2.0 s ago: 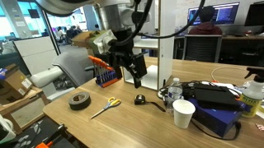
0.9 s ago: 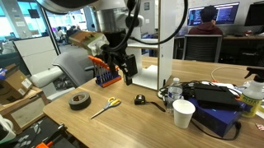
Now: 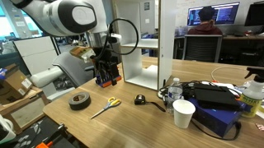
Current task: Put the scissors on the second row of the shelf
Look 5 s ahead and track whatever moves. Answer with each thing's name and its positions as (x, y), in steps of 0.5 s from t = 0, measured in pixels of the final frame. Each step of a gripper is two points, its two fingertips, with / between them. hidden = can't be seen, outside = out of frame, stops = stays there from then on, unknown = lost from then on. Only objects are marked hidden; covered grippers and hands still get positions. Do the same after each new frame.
yellow-handled scissors: (108, 106) (108, 106) (108, 106) (108, 106) (108, 106) (109, 106) (109, 107) (110, 106) (117, 87) (124, 68) (129, 48)
gripper: (115, 84)/(104, 79) (114, 94)/(104, 90) (111, 98)/(100, 93) (109, 103)/(99, 96) (107, 113)/(97, 106) (105, 113)/(95, 107) (104, 114)/(100, 112) (103, 113)/(102, 112) (109, 106)/(108, 105) (118, 83)/(117, 82) (123, 56)/(122, 56)

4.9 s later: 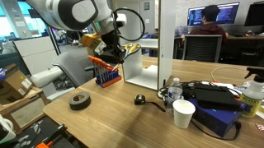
yellow-handled scissors: (128, 54) (132, 34) (137, 24) (129, 23) (123, 22) (131, 19) (137, 24) (140, 36) (142, 42) stops
gripper: (122, 62)/(121, 62) (125, 44)/(125, 44) (130, 35)/(129, 35) (117, 35)/(116, 35) (121, 31)/(120, 31) (131, 25)/(130, 25) (135, 34)/(134, 34) (138, 41)/(136, 41) (139, 39)/(136, 39) (139, 39)/(136, 39) (140, 46)/(133, 45)

